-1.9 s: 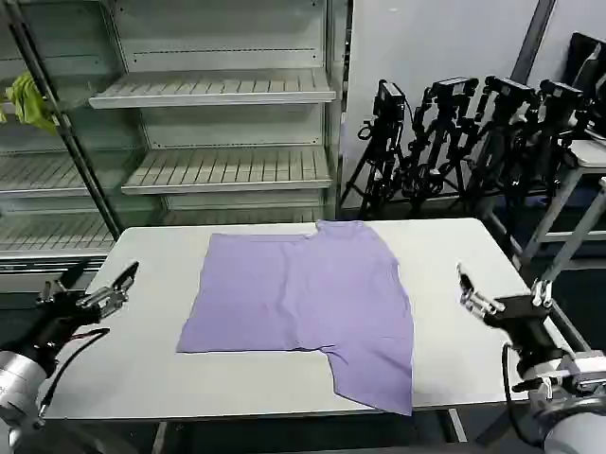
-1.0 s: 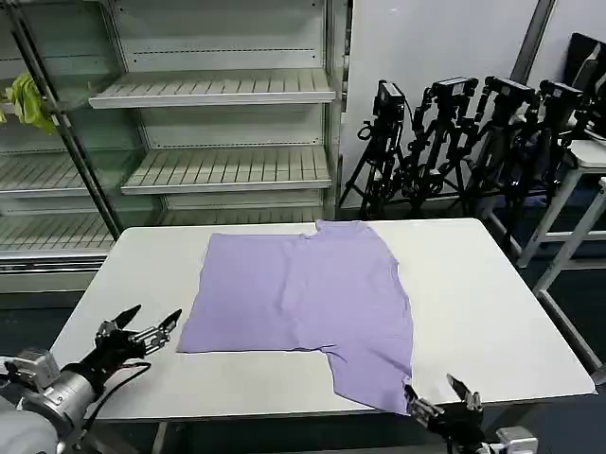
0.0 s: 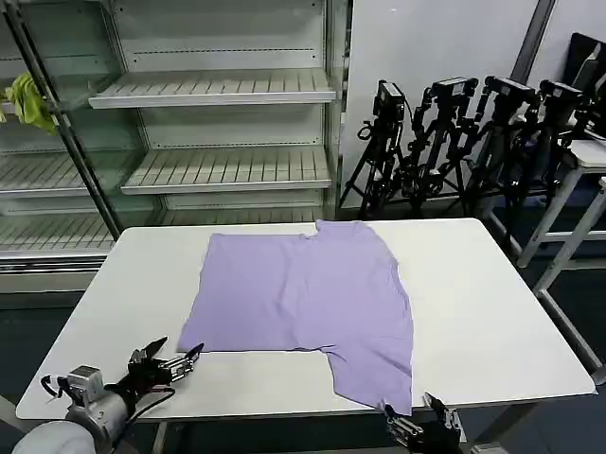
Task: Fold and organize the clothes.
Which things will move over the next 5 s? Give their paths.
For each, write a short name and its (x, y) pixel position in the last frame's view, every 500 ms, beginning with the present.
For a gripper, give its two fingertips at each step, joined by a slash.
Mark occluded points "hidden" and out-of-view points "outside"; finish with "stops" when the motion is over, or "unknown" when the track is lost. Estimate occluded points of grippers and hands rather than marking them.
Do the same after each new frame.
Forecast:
lavender T-shirt: (312, 304) (312, 304) (312, 304) (312, 304) (311, 304) (311, 308) (310, 312) (309, 309) (307, 299) (305, 288) (303, 285)
robot's left gripper: (169, 335)/(200, 339) (175, 342)/(205, 346) (181, 343)/(202, 346) (190, 347)/(192, 347) (190, 348)/(192, 348) (187, 349)/(189, 349) (181, 349)/(183, 350) (178, 342)/(180, 342) (180, 330)/(182, 330) (185, 314)/(187, 314) (195, 297)/(197, 297)
robot's right gripper: (385, 397)/(421, 392) (380, 396)/(415, 391) (375, 399)/(405, 394) (380, 401)/(398, 398) (389, 404)/(389, 404) (395, 406)/(395, 406) (408, 398)/(408, 398) (417, 360)/(417, 360) (415, 317)/(415, 317) (405, 294)/(405, 294) (400, 278)/(400, 278)

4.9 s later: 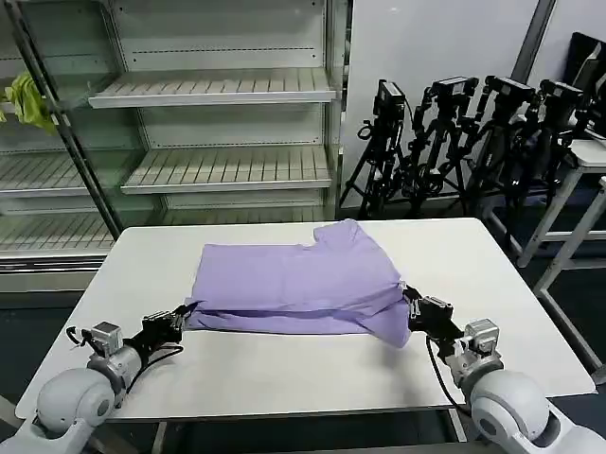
robot's left gripper: (194, 299)/(195, 300) (194, 294)/(196, 295) (188, 292)/(206, 297) (170, 287)/(198, 294) (153, 281)/(183, 287) (164, 300)/(194, 306) (173, 307)/(202, 313) (178, 307)/(207, 313) (192, 311)/(196, 312) (192, 314)/(193, 314) (188, 318)/(190, 318)
robot's right gripper: (402, 282)/(402, 282) (384, 269)/(384, 269) (372, 279)/(392, 268) (393, 270)/(421, 257) (423, 260)/(454, 249) (417, 296)/(450, 285) (395, 316)/(425, 306) (382, 320)/(407, 312) (390, 320)/(391, 319) (393, 320)/(393, 320) (400, 323)/(400, 323)

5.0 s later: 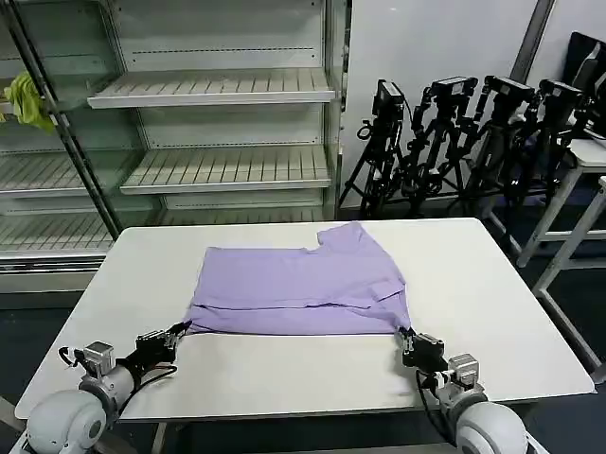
lavender T-shirt: (306, 288) (312, 305) (319, 324) (322, 329) stops
robot's left gripper: (188, 318)/(190, 318) (186, 338)/(188, 338) (177, 372)/(179, 372) (160, 379)/(192, 391) (152, 366)/(186, 379) (149, 320)/(182, 332) (159, 272)/(188, 279) (187, 264)/(214, 270) (203, 265)/(230, 271) (210, 269)/(236, 276) (218, 271)/(244, 277)
robot's right gripper: (400, 323)/(400, 323) (417, 342)/(417, 342) (430, 360)/(430, 360) (419, 371)/(450, 353) (424, 363)/(456, 345) (429, 306)/(462, 292) (408, 245)/(436, 237) (362, 237)/(388, 232) (342, 239)/(367, 234) (346, 241)/(371, 235) (361, 244)/(386, 238)

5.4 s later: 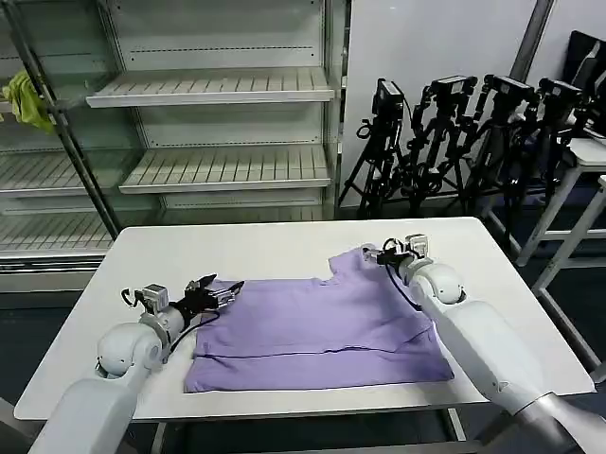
lavender T-shirt: (322, 329) (322, 329) (322, 329) (322, 329) (322, 329) (322, 328) (322, 327) (322, 326) (323, 333) (324, 342) (325, 350)
robot's left gripper: (217, 272)/(242, 278) (209, 272)/(235, 278) (208, 278)/(232, 284) (213, 281)/(224, 284) (216, 283)/(218, 283) (215, 279)/(217, 280) (214, 274)/(216, 275) (209, 275)/(211, 275) (205, 285)/(206, 285) (201, 306)/(203, 307) (202, 326)/(204, 327)
robot's right gripper: (366, 245)/(391, 239) (366, 248)/(391, 242) (363, 250)/(388, 245) (367, 253)/(380, 250) (371, 254)/(376, 253) (374, 253)/(374, 253) (378, 245)/(378, 245) (388, 241)/(388, 241) (399, 254)/(399, 254) (402, 279)/(402, 279) (408, 288)/(408, 288)

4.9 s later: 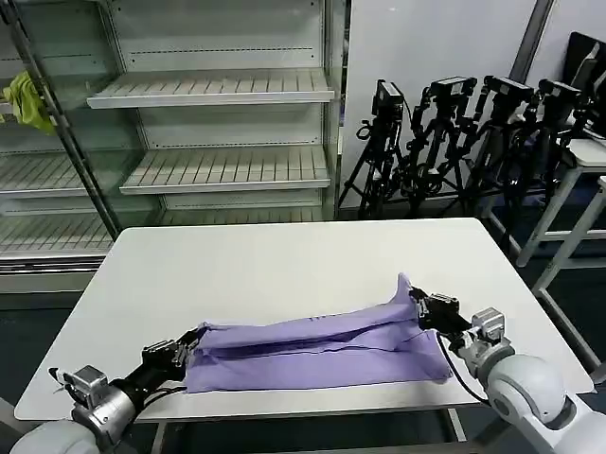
lavender T-shirt: (325, 350) (325, 351) (325, 351) (325, 352) (325, 352) (325, 352) (324, 352) (291, 350) (229, 344) (188, 338) (216, 340)
robot's left gripper: (203, 324)/(205, 324) (184, 330)/(215, 342) (174, 330)/(206, 342) (171, 337)/(204, 344) (186, 349)/(217, 352) (211, 358)/(227, 359) (223, 360)/(227, 361) (204, 351)/(208, 352) (136, 330)/(140, 330) (80, 306)/(85, 306) (148, 293)/(152, 294)
robot's right gripper: (407, 287)/(407, 287) (398, 302)/(428, 286) (409, 298)/(440, 282) (418, 260)/(453, 242) (414, 245)/(452, 226) (409, 245)/(448, 225) (405, 248)/(444, 229) (403, 247)/(442, 228) (400, 249)/(439, 231) (397, 253)/(434, 236) (401, 255)/(438, 238)

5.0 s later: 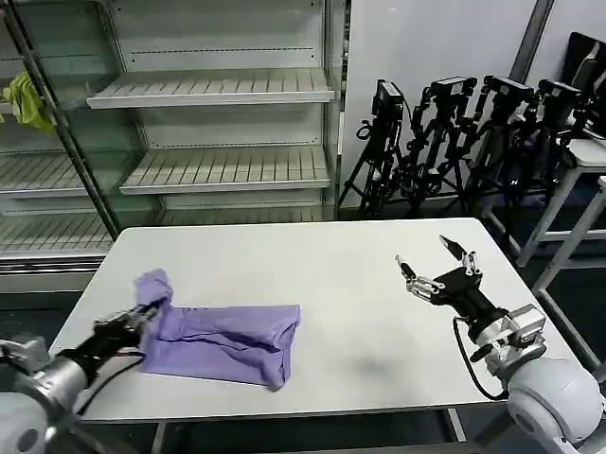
lavender T-shirt: (216, 340) (238, 340) (238, 342) (239, 344) (239, 344) (239, 344) (239, 344) (235, 344) (230, 344) (181, 335) (97, 314)
robot's left gripper: (148, 293)/(152, 294) (221, 312)/(225, 313) (242, 316)/(270, 324) (243, 313)/(272, 323) (199, 301)/(228, 307) (173, 326)/(202, 327) (183, 336)/(190, 336) (185, 338)/(188, 338) (181, 333)/(184, 333) (144, 329)/(146, 329) (54, 295)/(57, 295)
robot's right gripper: (401, 255)/(438, 238) (409, 259)/(446, 243) (410, 262)/(447, 247) (408, 266)/(445, 250) (399, 270)/(436, 254) (400, 263)/(437, 246) (401, 263)/(438, 246) (402, 263)/(440, 247) (406, 261)/(445, 245) (405, 260)/(443, 243) (406, 254)/(444, 238)

